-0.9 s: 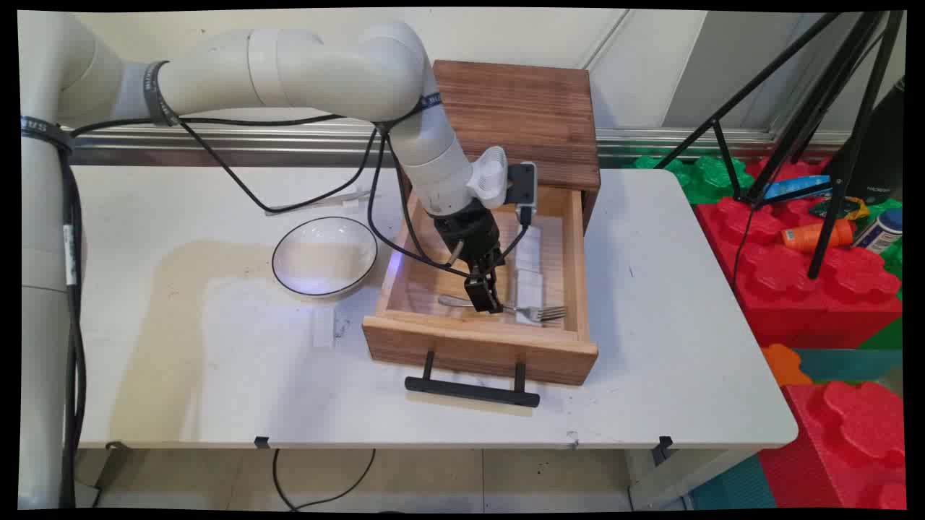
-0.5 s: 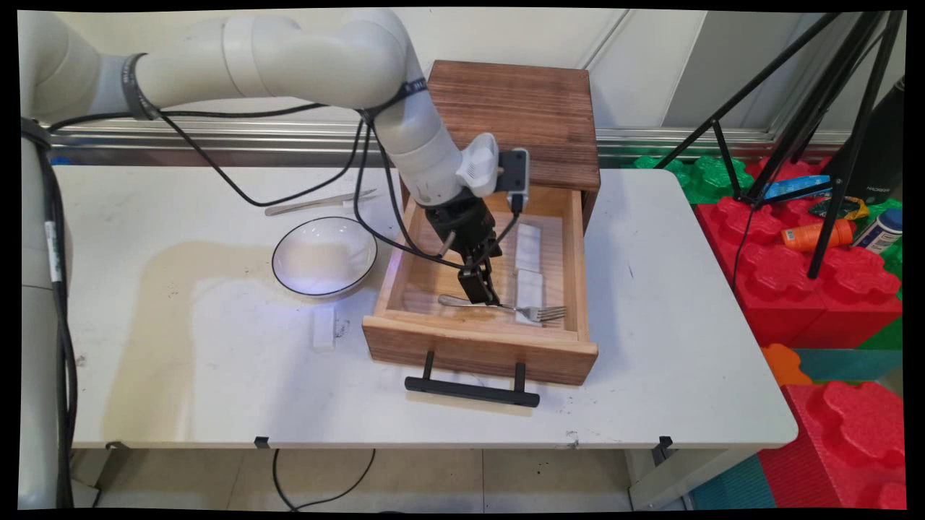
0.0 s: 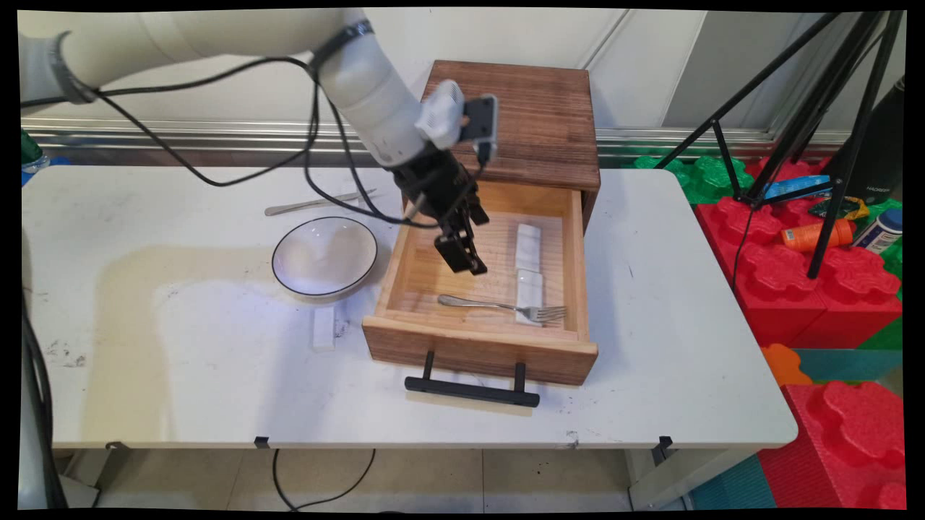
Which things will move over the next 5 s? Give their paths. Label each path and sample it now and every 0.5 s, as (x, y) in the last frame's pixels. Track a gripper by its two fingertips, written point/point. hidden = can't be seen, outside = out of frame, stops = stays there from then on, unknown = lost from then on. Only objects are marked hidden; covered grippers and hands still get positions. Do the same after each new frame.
black robot gripper: (480, 272)/(484, 221) (438, 220)/(437, 170) (373, 181)/(373, 132) (327, 160)/(325, 113) (307, 151)/(306, 108) (305, 161)/(305, 121) (307, 182)/(307, 147) (314, 191)/(313, 164) (321, 200)/(320, 182) (325, 204)/(324, 196) (321, 202)/(319, 195)

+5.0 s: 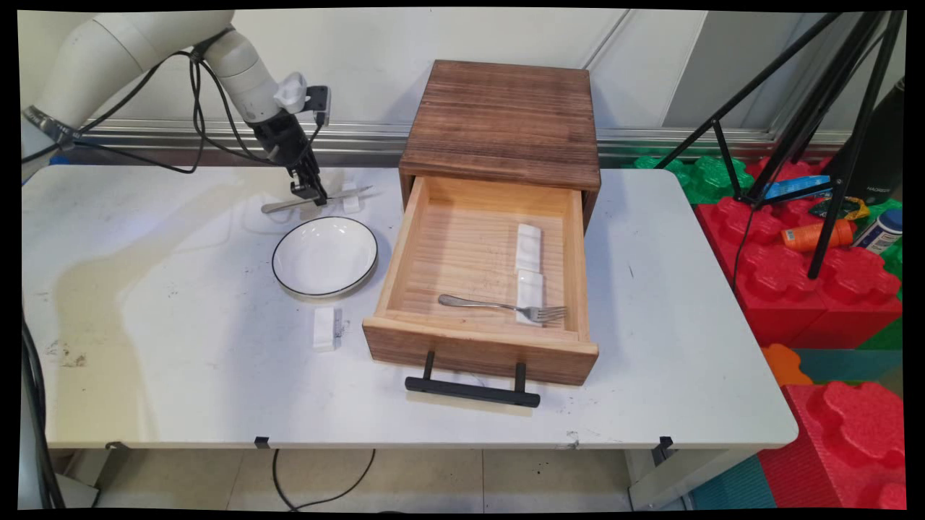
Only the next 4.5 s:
silver table knife: (318, 198) (310, 174) (309, 139) (336, 110) (385, 102) (436, 110) (476, 143) (497, 186) (495, 212) (492, 237)
black robot gripper: (321, 202)/(319, 195) (314, 178)/(313, 171) (315, 143)/(314, 136) (341, 116)/(339, 107) (388, 110)/(387, 100) (438, 119)/(437, 107) (477, 152)/(477, 142) (497, 192)/(497, 184) (499, 218)/(499, 209) (499, 242)/(499, 234)

